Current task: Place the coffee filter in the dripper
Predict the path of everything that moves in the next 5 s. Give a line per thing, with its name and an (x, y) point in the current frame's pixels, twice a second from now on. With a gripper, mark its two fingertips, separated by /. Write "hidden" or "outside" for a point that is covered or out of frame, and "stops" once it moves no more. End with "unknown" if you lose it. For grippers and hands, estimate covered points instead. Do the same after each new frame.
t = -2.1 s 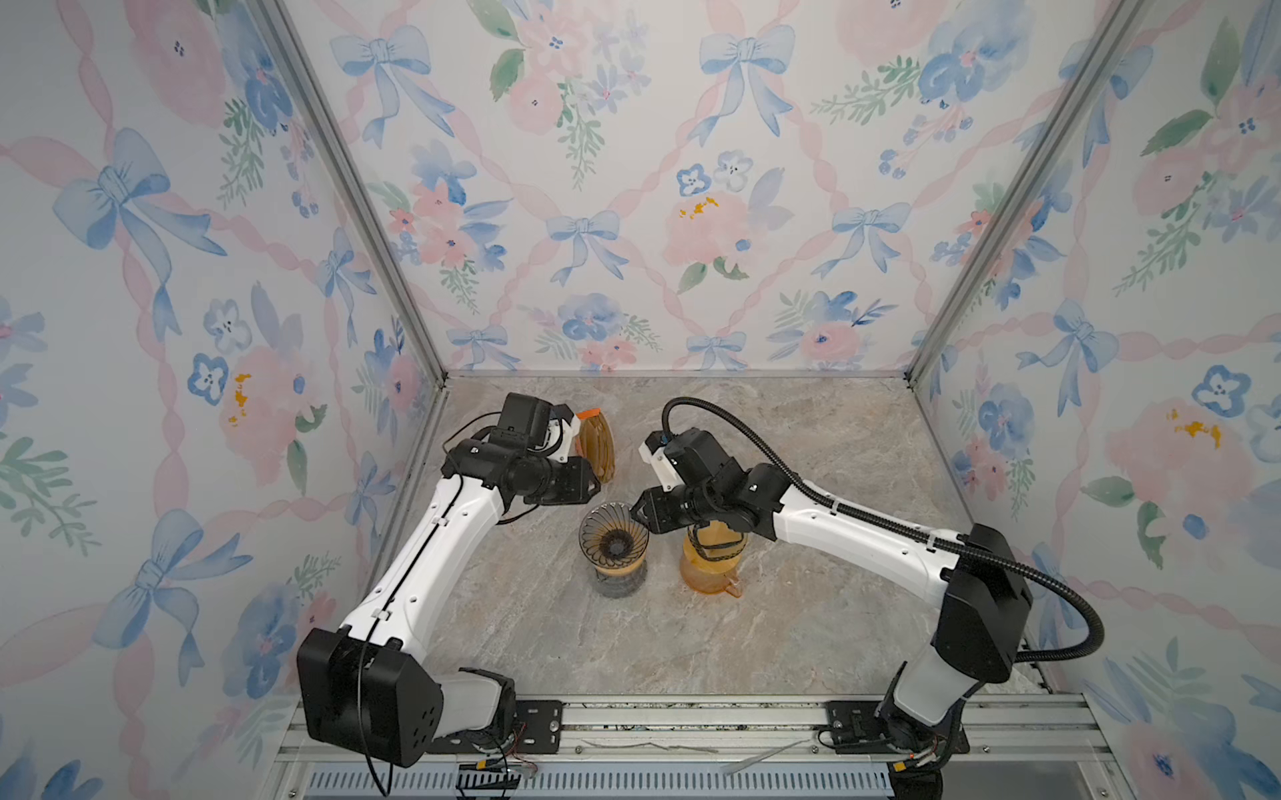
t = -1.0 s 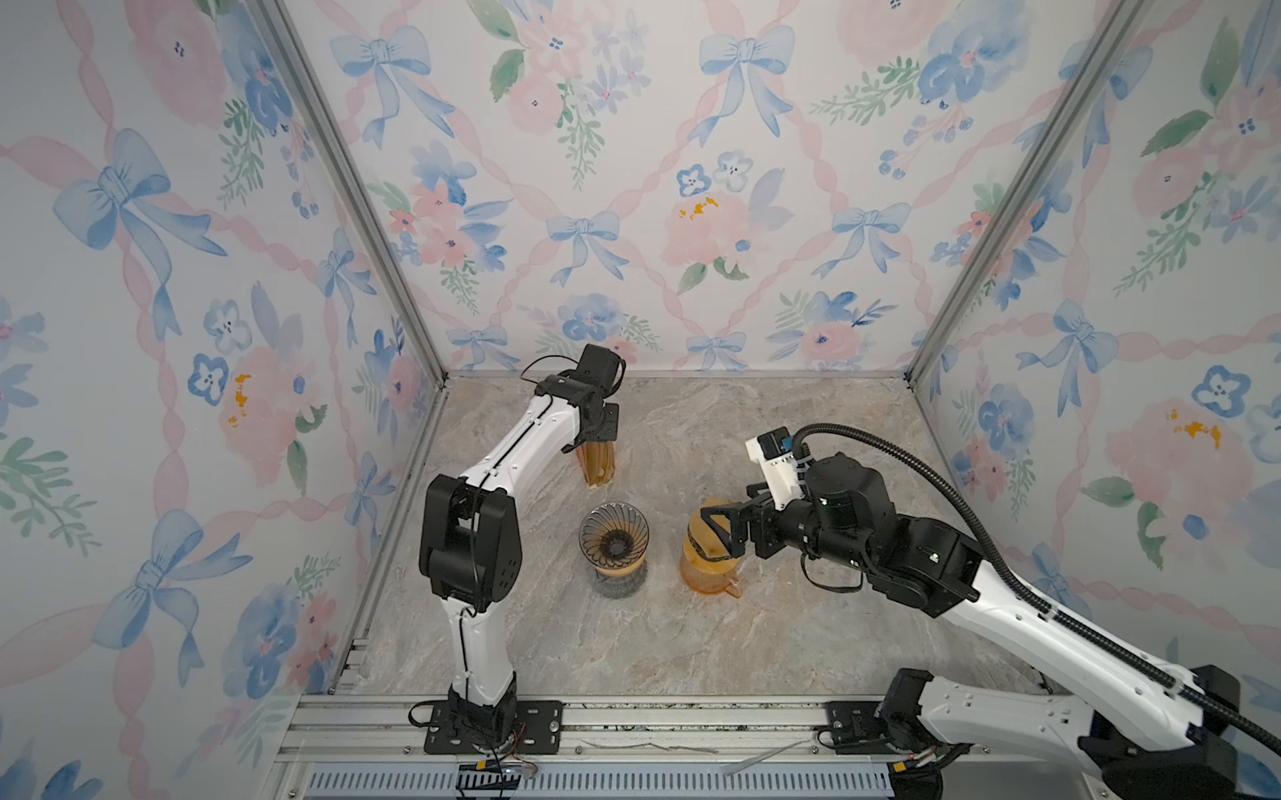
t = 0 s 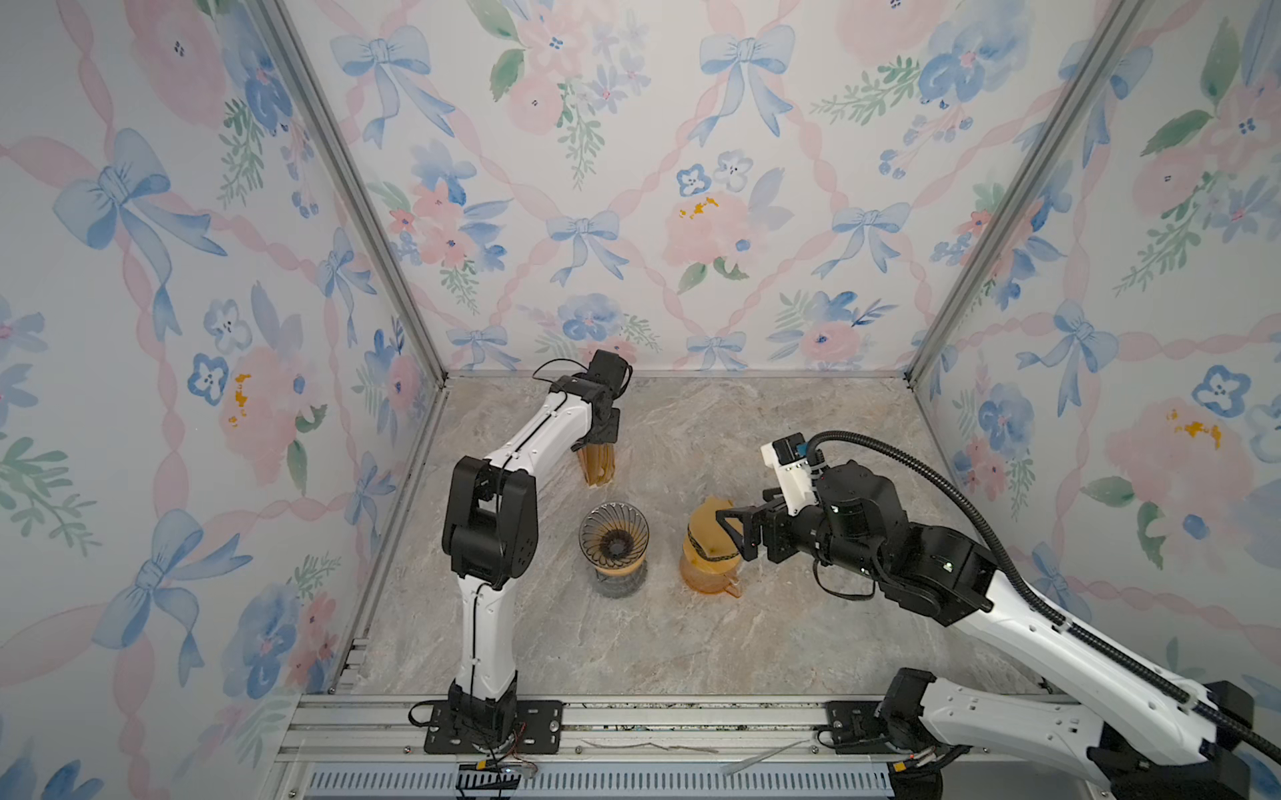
brown paper coffee filter: (596, 448) (596, 448) (596, 453) (595, 460) (595, 457) (592, 448) (587, 439) (590, 474) (596, 518) (603, 529) (609, 529)
robot's left gripper: (584, 431)/(593, 432) (584, 437)/(588, 437) (586, 437)/(588, 437) (588, 451)/(590, 451) (587, 439)/(589, 439) (585, 418)/(587, 418) (573, 410)/(575, 410) (578, 448)/(580, 448) (585, 502)/(586, 502) (596, 514)/(597, 514) (599, 513)/(603, 512)
robot's right gripper: (718, 514)/(763, 494) (720, 514)/(765, 494) (726, 513)/(771, 495) (730, 514)/(775, 496) (732, 514)/(777, 498) (731, 515)/(776, 498) (727, 518)/(770, 500) (713, 522)/(754, 502) (704, 524)/(745, 503) (697, 527)/(738, 505) (693, 528)/(734, 507)

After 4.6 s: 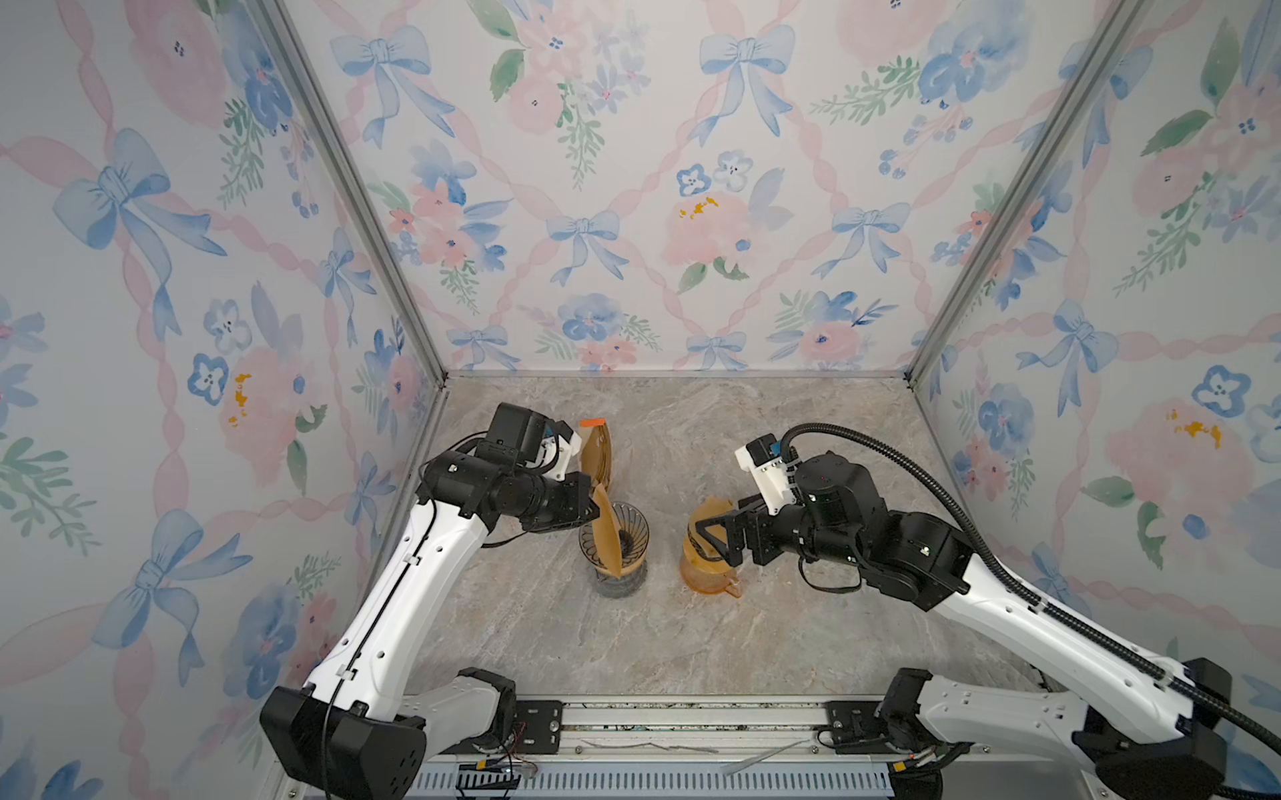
robot's left gripper: (598, 513)/(600, 513) (597, 513)/(603, 512) (587, 500)/(598, 499) (622, 511)/(627, 512) (614, 516)/(616, 516) (615, 519)/(619, 520) (614, 522)/(621, 524) (611, 530)/(622, 533) (607, 538)/(621, 542) stops
robot's right gripper: (697, 528)/(737, 506) (691, 530)/(732, 508) (666, 540)/(707, 514) (666, 537)/(708, 511) (673, 533)/(715, 507) stops

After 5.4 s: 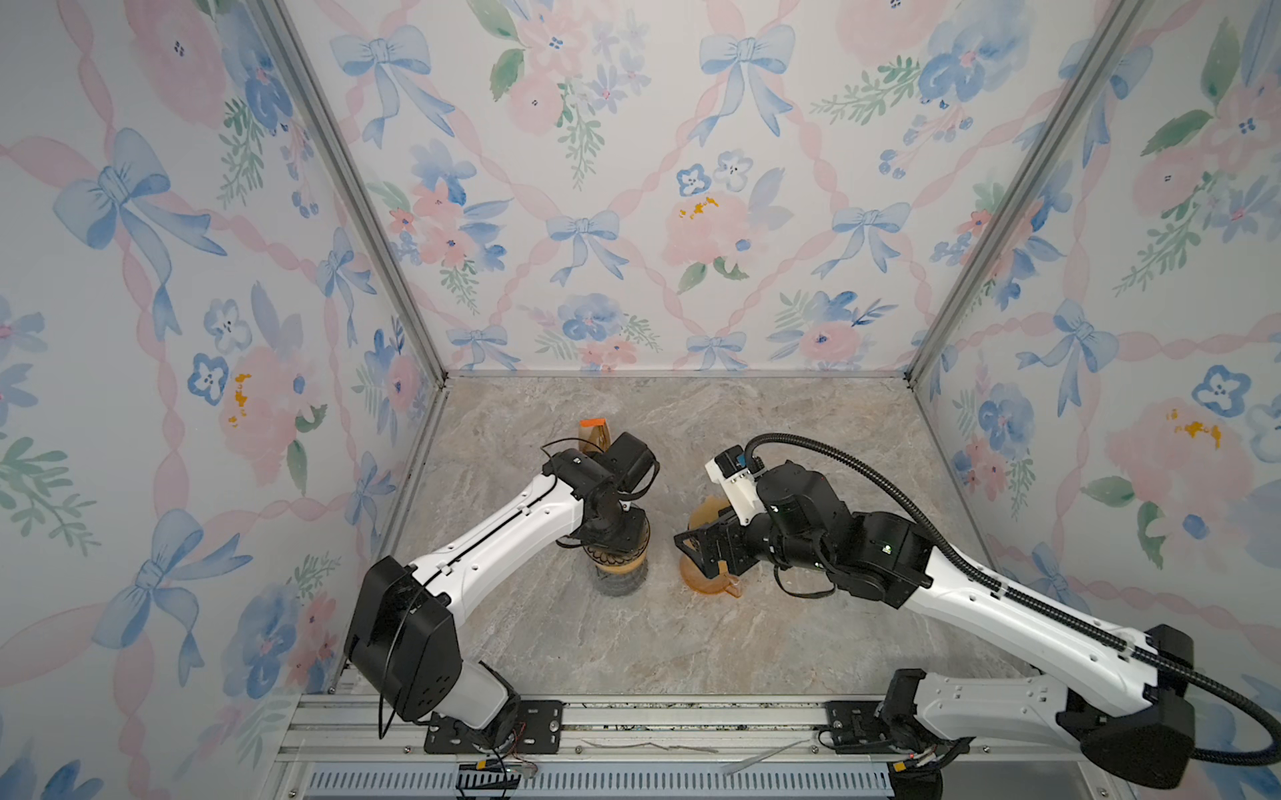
robot's left gripper: (609, 541)/(629, 546) (608, 532)/(631, 536) (597, 515)/(617, 517) (569, 526)/(595, 528) (571, 530)/(595, 529) stops
robot's right gripper: (676, 540)/(719, 515) (676, 540)/(718, 516) (653, 539)/(696, 514) (623, 535)/(667, 506) (622, 535)/(663, 502) (614, 525)/(653, 495) (622, 516)/(660, 489) (625, 515)/(662, 491) (621, 523)/(655, 501) stops

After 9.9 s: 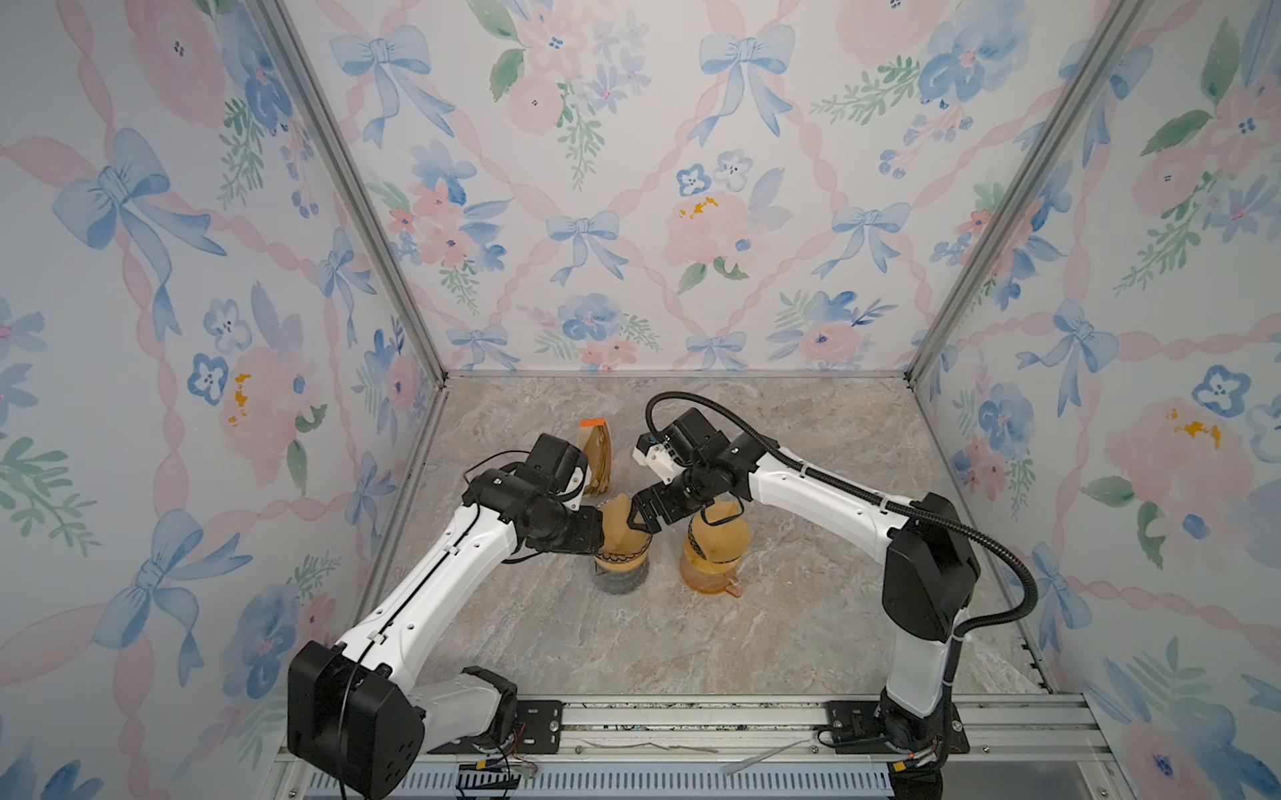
robot's left gripper: (573, 541)/(603, 542) (575, 528)/(606, 529) (575, 518)/(603, 519) (576, 518)/(603, 519) (574, 516)/(600, 517) (574, 517)/(601, 518) (572, 507)/(603, 508) (584, 487)/(615, 490) (591, 487)/(634, 502) stops
robot's right gripper: (630, 523)/(667, 505) (630, 514)/(666, 496) (632, 504)/(660, 491) (636, 504)/(652, 496) (635, 505)/(648, 498) (636, 505)/(647, 499) (636, 500)/(650, 493) (681, 494)/(694, 487) (709, 529)/(722, 520) (701, 540)/(726, 525) (699, 541)/(726, 524)

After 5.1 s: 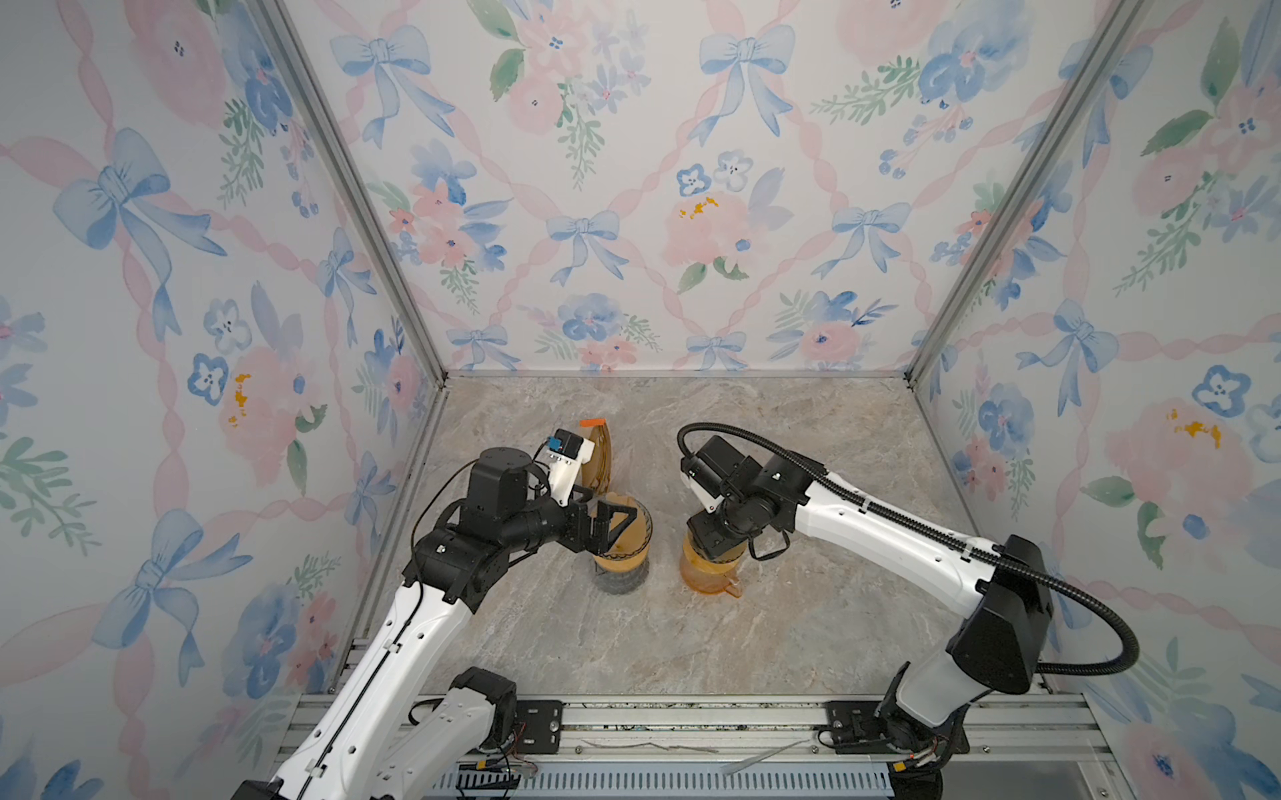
robot's left gripper: (593, 494)/(635, 512) (593, 494)/(634, 512) (593, 494)/(634, 512) (595, 495)/(636, 514) (595, 495)/(636, 514) (596, 495)/(636, 514) (596, 495)/(636, 514) (592, 494)/(634, 511) (572, 474)/(620, 485) (549, 461)/(601, 465) (513, 450)/(564, 445)
robot's right gripper: (697, 542)/(726, 525) (698, 543)/(724, 528) (702, 541)/(720, 531) (711, 534)/(730, 524) (720, 573)/(740, 566) (705, 575)/(727, 573) (704, 569)/(726, 568) (708, 572)/(733, 571) (717, 560)/(759, 555) (772, 507)/(827, 508) (820, 479)/(881, 481)

